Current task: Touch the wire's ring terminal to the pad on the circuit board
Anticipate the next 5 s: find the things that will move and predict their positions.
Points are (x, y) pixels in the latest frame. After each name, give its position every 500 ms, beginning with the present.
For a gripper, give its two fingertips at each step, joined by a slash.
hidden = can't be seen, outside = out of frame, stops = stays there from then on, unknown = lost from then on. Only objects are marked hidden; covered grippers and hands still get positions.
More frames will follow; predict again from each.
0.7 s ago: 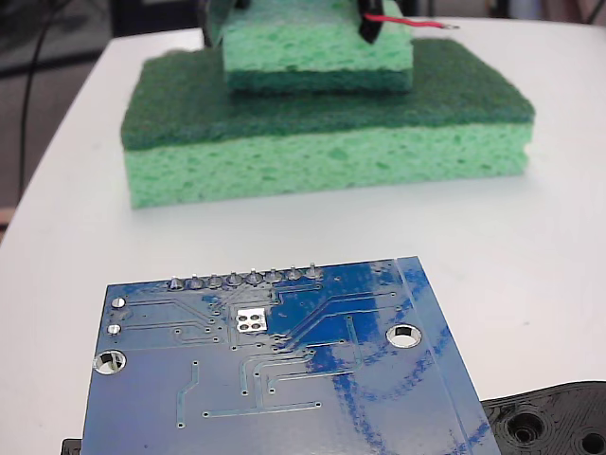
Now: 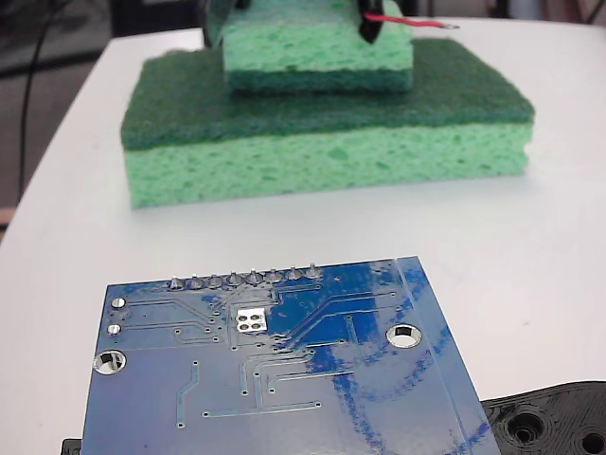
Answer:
red wire with ring terminal: (410, 22) (367, 17) (324, 13) (295, 53) (274, 124) (254, 194) (247, 237) (248, 247) (245, 193) (242, 138) hidden
black robot gripper: (214, 45)/(369, 41) (169, 47)/(333, 36) (125, 48)/(297, 32) (94, 72)/(273, 59) (72, 112)/(257, 107) (50, 151)/(241, 155) (44, 177)/(236, 187) (47, 183)/(236, 195) (38, 150)/(233, 154) (28, 118)/(230, 112) outside

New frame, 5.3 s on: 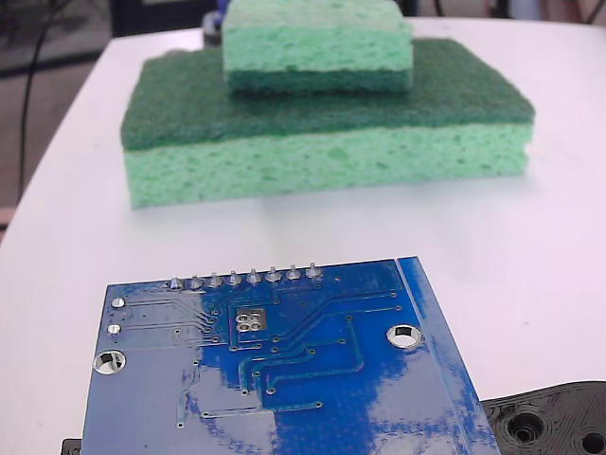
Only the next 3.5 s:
red wire with ring terminal: hidden hidden hidden (466, 10) (455, 20) stops
black robot gripper: outside outside outside (257, 36)/(415, 30) (248, 46)/(405, 39) stops

